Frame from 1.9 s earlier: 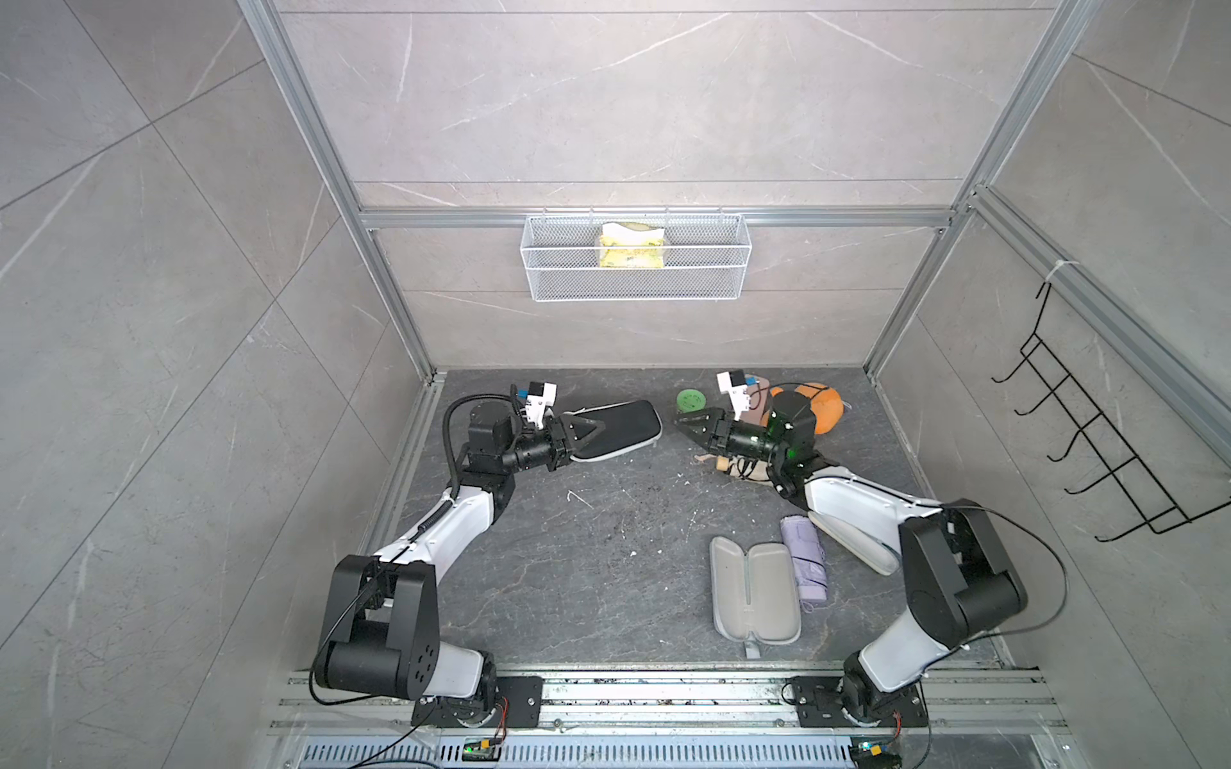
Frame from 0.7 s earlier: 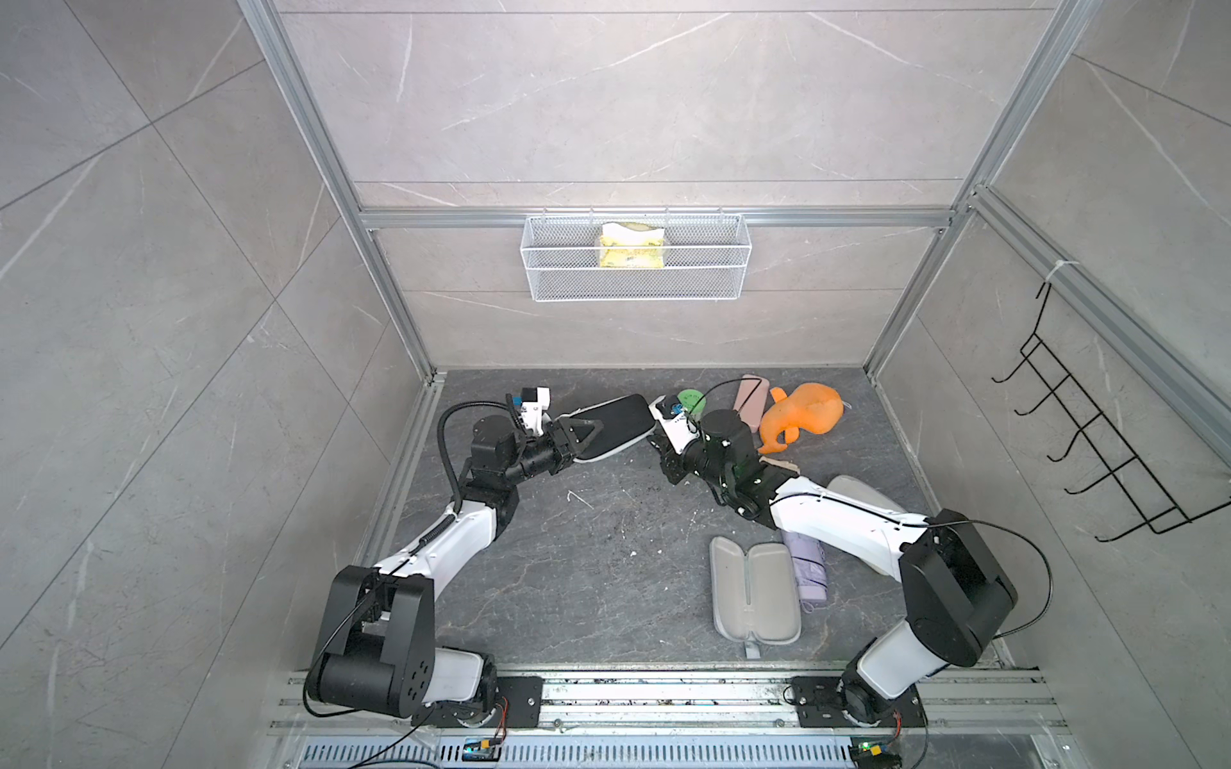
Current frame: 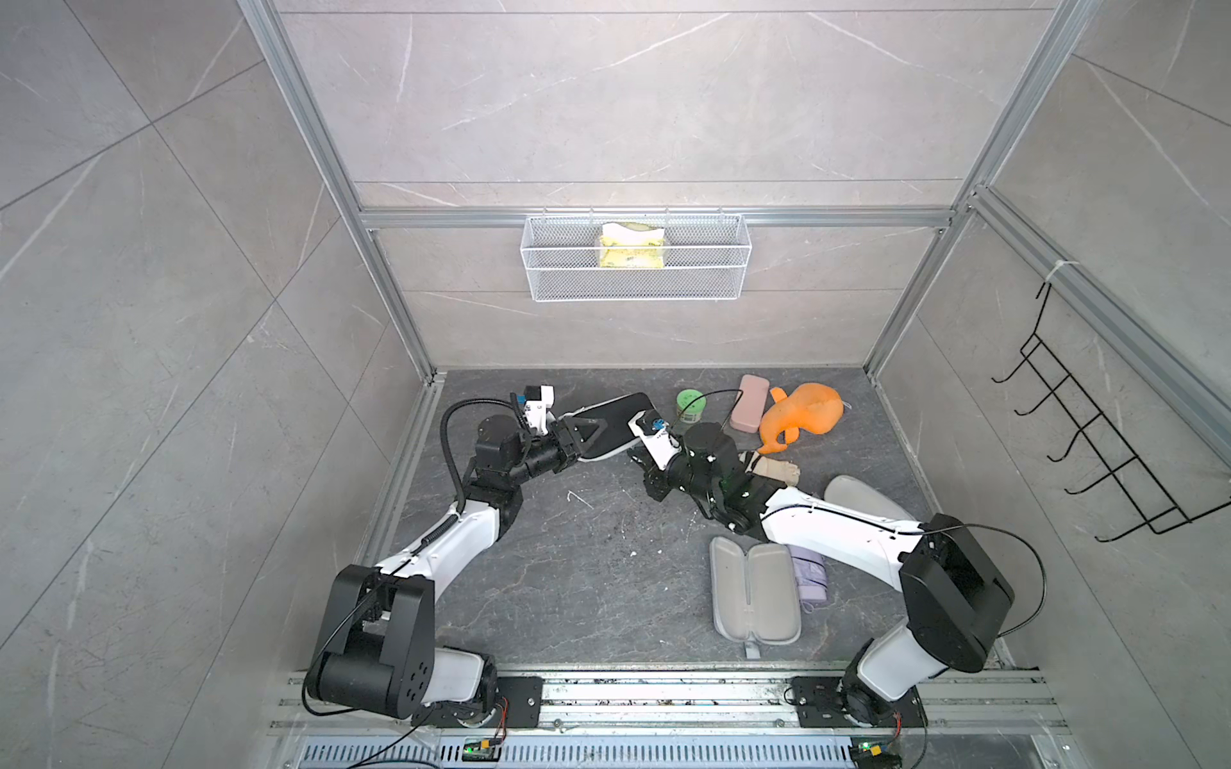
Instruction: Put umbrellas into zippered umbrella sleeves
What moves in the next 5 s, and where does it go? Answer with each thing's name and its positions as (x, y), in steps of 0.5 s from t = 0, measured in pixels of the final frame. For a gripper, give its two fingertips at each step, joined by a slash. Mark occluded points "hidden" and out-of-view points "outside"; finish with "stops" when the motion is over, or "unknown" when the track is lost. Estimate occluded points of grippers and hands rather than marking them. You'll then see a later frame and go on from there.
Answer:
robot's right gripper: (628, 453)/(629, 452) (589, 465)/(591, 463) (649, 431)/(671, 430) (635, 413)/(643, 420) (638, 410)/(641, 414) (623, 415)/(625, 418) (627, 424)/(633, 428) (643, 473)/(651, 464) (628, 468)/(637, 452) (630, 461)/(635, 451) (632, 464)/(633, 462)

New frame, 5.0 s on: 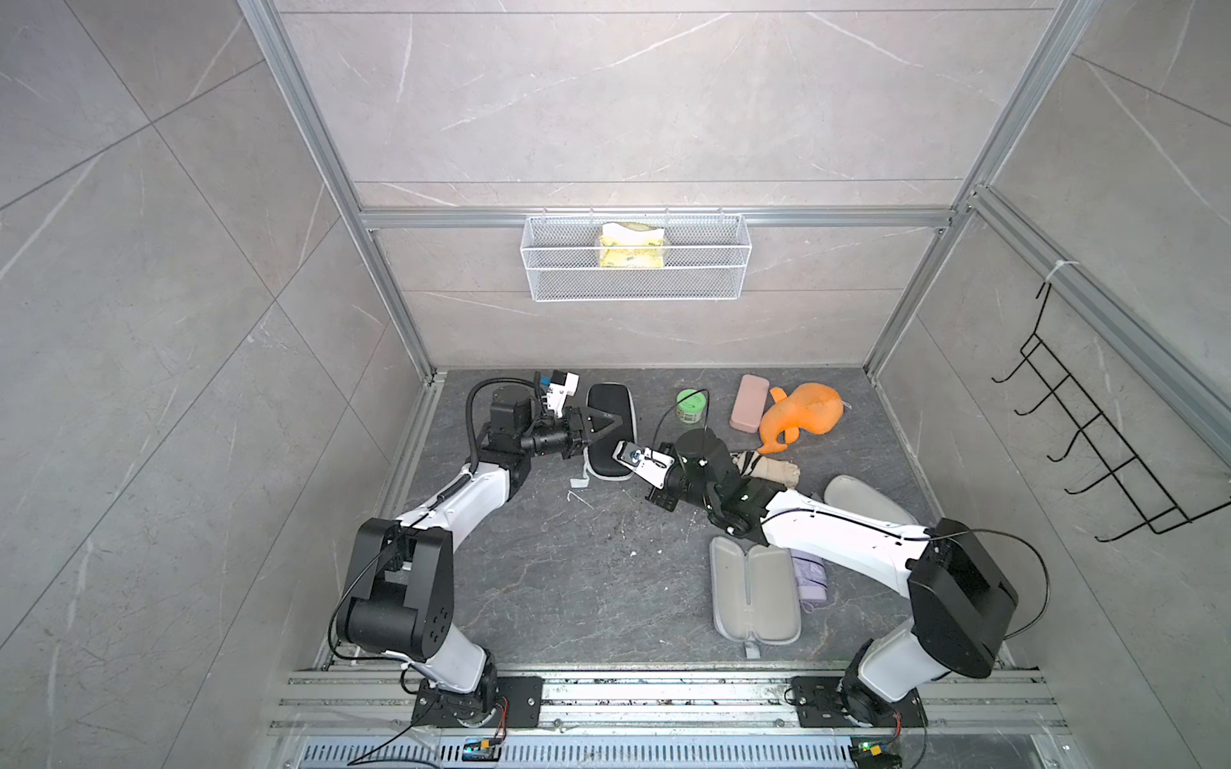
black zippered umbrella sleeve: (610, 431) (606, 446) (608, 456) (606, 447) (603, 449) (602, 456) (597, 453) (594, 440) (576, 448) (602, 488) (596, 514)
robot's left gripper: (614, 426)/(619, 420) (611, 439)/(615, 433) (611, 450)/(615, 444) (610, 442)/(615, 437) (611, 444)/(617, 439) (605, 453)/(611, 447) (597, 448)/(603, 442) (598, 433)/(605, 427) (578, 440)/(584, 433) (605, 485)/(612, 477) (554, 513)/(579, 489)
robot's right gripper: (633, 465)/(633, 464) (629, 482)/(630, 480) (629, 495)/(630, 494) (632, 476)/(632, 475) (632, 462)/(633, 460) (615, 514)/(616, 513) (598, 514)/(599, 512) (576, 503)/(584, 496) (626, 479)/(647, 466) (634, 483)/(655, 479) (609, 505)/(635, 506)

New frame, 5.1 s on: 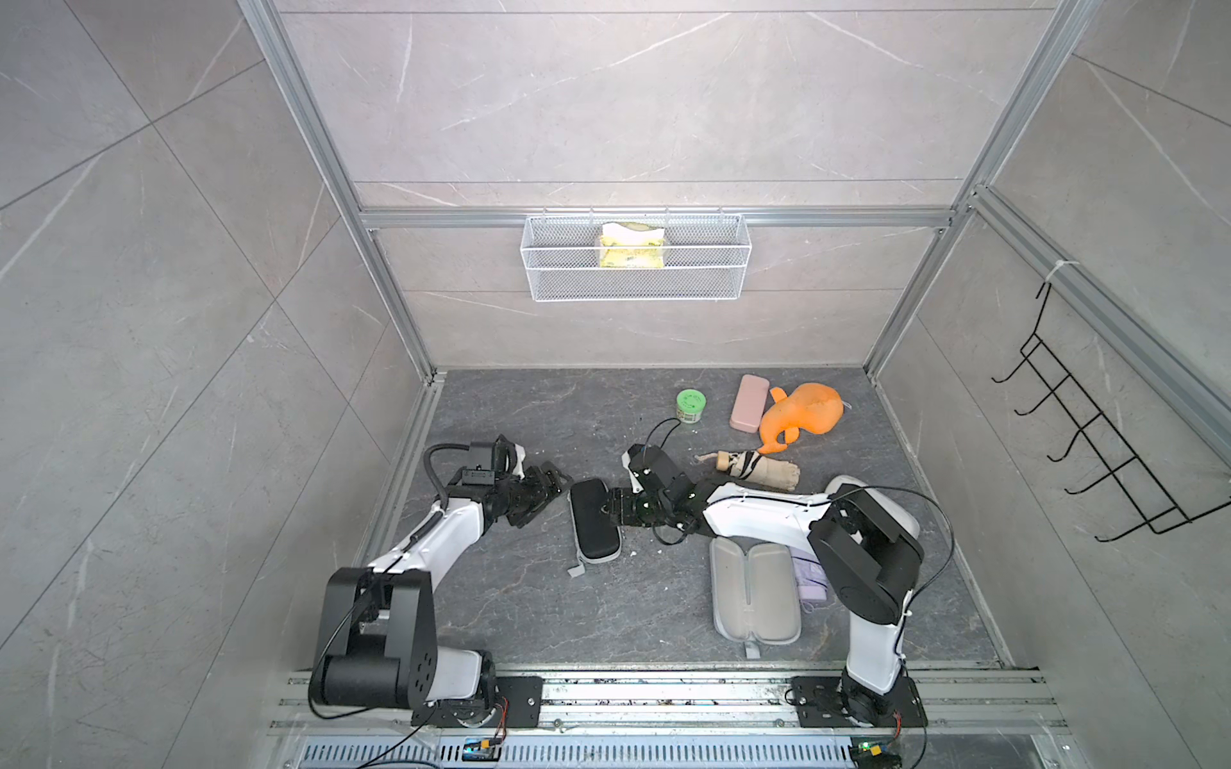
black zippered umbrella sleeve: (594, 519) (553, 524) (519, 529) stops
purple zippered sleeve with grey lining: (754, 592) (754, 592) (754, 592) (752, 590) (725, 568) (678, 533) stops
folded purple umbrella: (804, 559) (804, 559) (804, 559) (804, 559) (804, 559) (804, 559) (804, 559) (799, 559) (792, 558) (741, 540) (673, 526)
robot's left gripper: (546, 505)/(572, 482) (508, 484)/(548, 465) (534, 476)/(566, 464) (580, 490)/(613, 486) (562, 495)/(595, 490) (556, 507)/(592, 497) (596, 517)/(632, 501) (613, 517)/(644, 500) (625, 525)/(645, 513) (635, 532)/(646, 524) (648, 536)/(655, 530)
robot's right gripper: (599, 510)/(626, 510) (531, 537)/(555, 535) (648, 510)/(678, 507) (702, 586)/(735, 579) (675, 567)/(681, 566) (631, 538)/(659, 530) (758, 513)/(795, 520) (776, 536)/(821, 546) (781, 537)/(808, 544) (737, 497)/(758, 500) (659, 501)/(679, 502)

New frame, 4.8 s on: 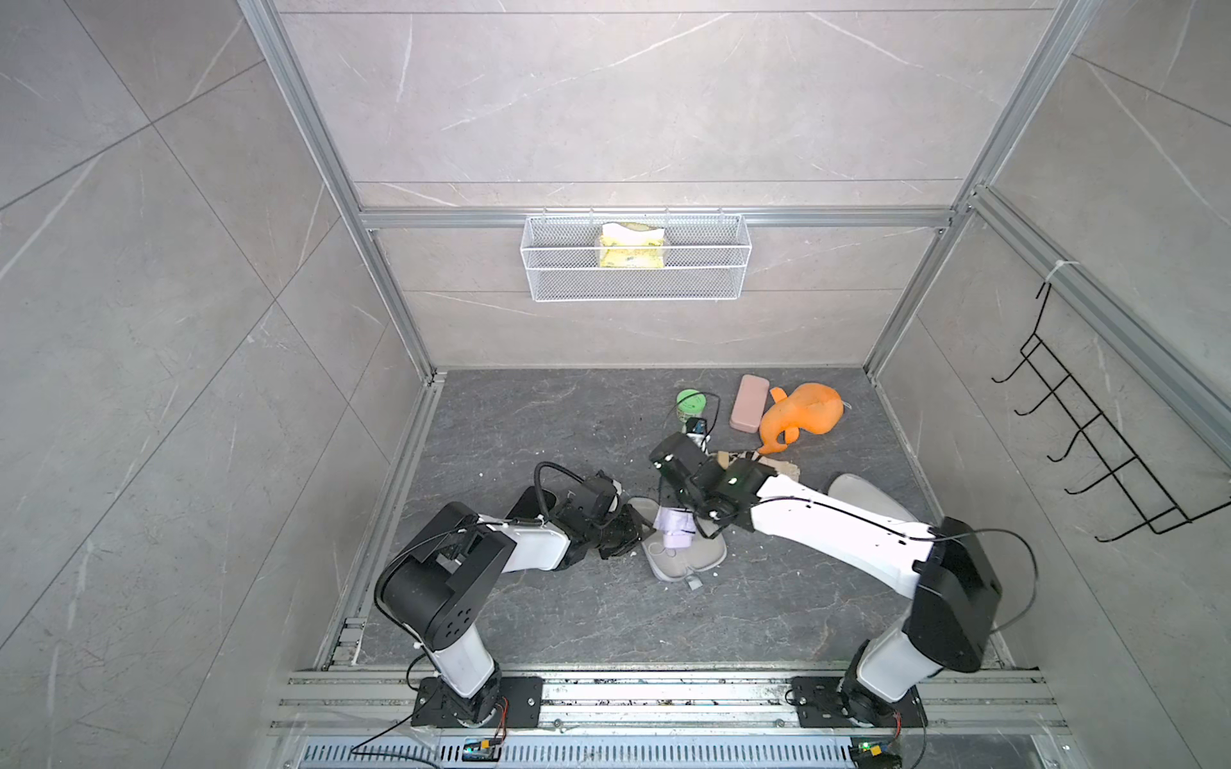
purple zippered sleeve with grey lining: (681, 536) (683, 546) (683, 548) (679, 548) (675, 550) (675, 550) (674, 546) (669, 546) (663, 548) (660, 549) (646, 549)
folded purple umbrella: (675, 513) (667, 552) (669, 550) (666, 550) (661, 552) (660, 552) (660, 550) hidden hidden hidden hidden
robot's left gripper: (645, 536)/(655, 529) (655, 539)/(656, 539) (656, 542)/(657, 542) (637, 540)/(650, 531) (638, 542)/(643, 538) (638, 540)/(640, 539) (617, 532)/(631, 524) (631, 545)/(645, 536) (617, 546)/(633, 533) (639, 549)/(658, 536) (632, 539)/(654, 531)
robot's right gripper: (668, 479)/(690, 481) (658, 524)/(680, 524) (655, 528)/(681, 529) (646, 525)/(684, 526) (644, 531)/(672, 531) (646, 530)/(669, 531) (675, 486)/(711, 491) (671, 519)/(699, 530) (637, 537)/(663, 547) (670, 523)/(694, 535) (647, 579)/(666, 584)

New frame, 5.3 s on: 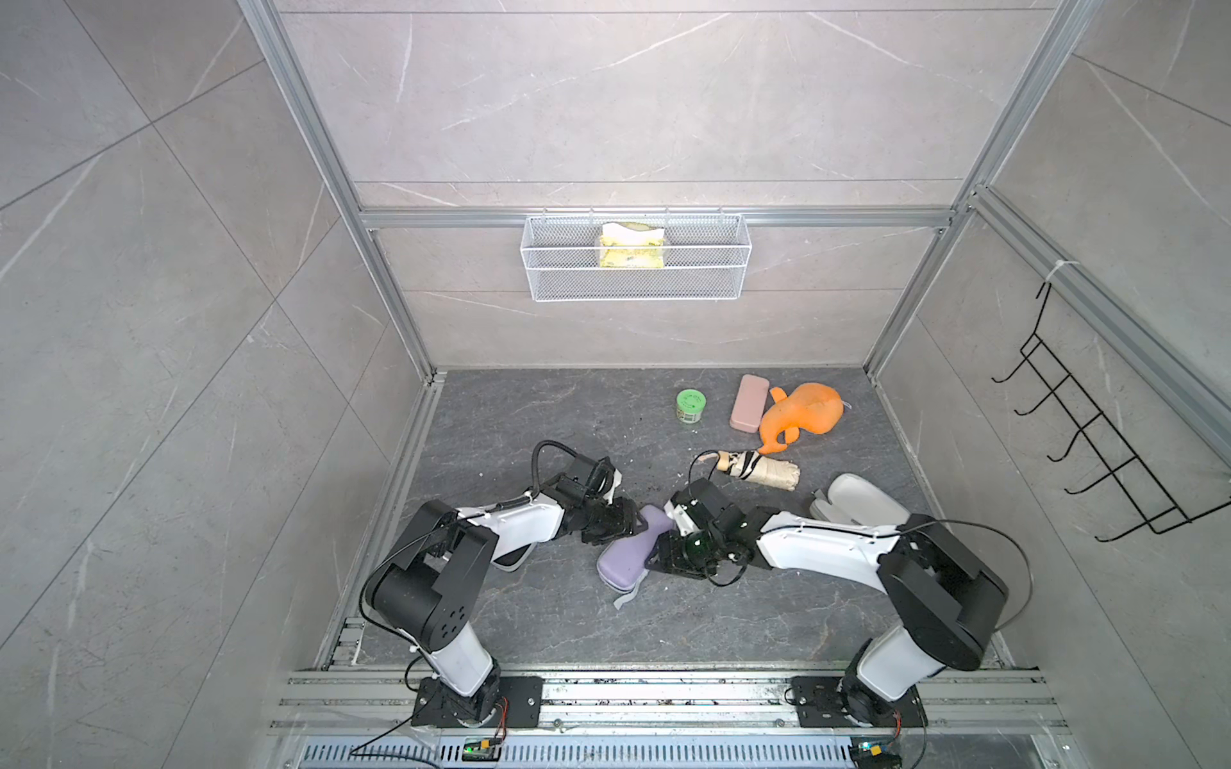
robot's left gripper: (625, 534)/(647, 528) (625, 538)/(647, 533) (625, 545)/(641, 540) (634, 529)/(651, 525) (621, 529)/(647, 523) (577, 572)/(616, 551) (612, 568)/(633, 551) (585, 518)/(612, 494) (593, 559)/(619, 540) (602, 544)/(620, 531) (604, 541)/(622, 529)
robot's right gripper: (646, 566)/(667, 570) (667, 551)/(695, 550) (654, 554)/(680, 564) (666, 515)/(695, 516) (663, 518)/(690, 517) (663, 518)/(690, 521) (664, 520)/(685, 528) (657, 537)/(678, 551) (653, 538)/(673, 553) (665, 542)/(696, 546) (674, 557)/(696, 544)

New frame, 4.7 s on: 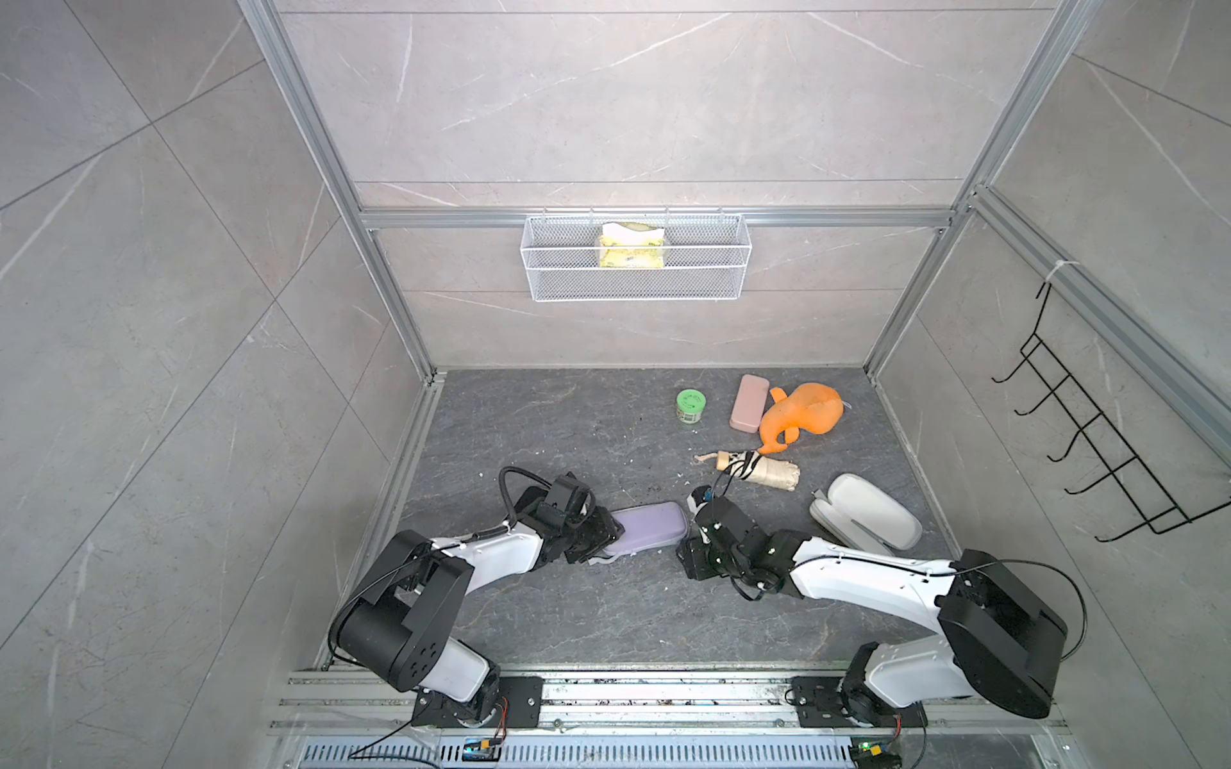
purple zippered sleeve with grey lining: (642, 529) (637, 527) (632, 521) (632, 517) (637, 517) (643, 517) (646, 513) stops
robot's left gripper: (603, 543)/(621, 530) (605, 540)/(622, 529) (598, 533)/(612, 523) (595, 526)/(608, 518) (606, 532)/(620, 525) (610, 531)/(623, 525) (610, 526)/(622, 521) (617, 524)/(628, 521) (625, 520)/(634, 517) (605, 516)/(631, 496) (623, 544)/(650, 516)
robot's right gripper: (677, 553)/(704, 546) (672, 547)/(687, 538) (690, 530)/(692, 529) (679, 534)/(689, 529) (668, 546)/(682, 538) (681, 536)/(683, 535) (692, 534)/(699, 531) (682, 501)/(706, 505) (681, 513)/(697, 522) (685, 515)/(690, 520) (674, 519)/(678, 526)

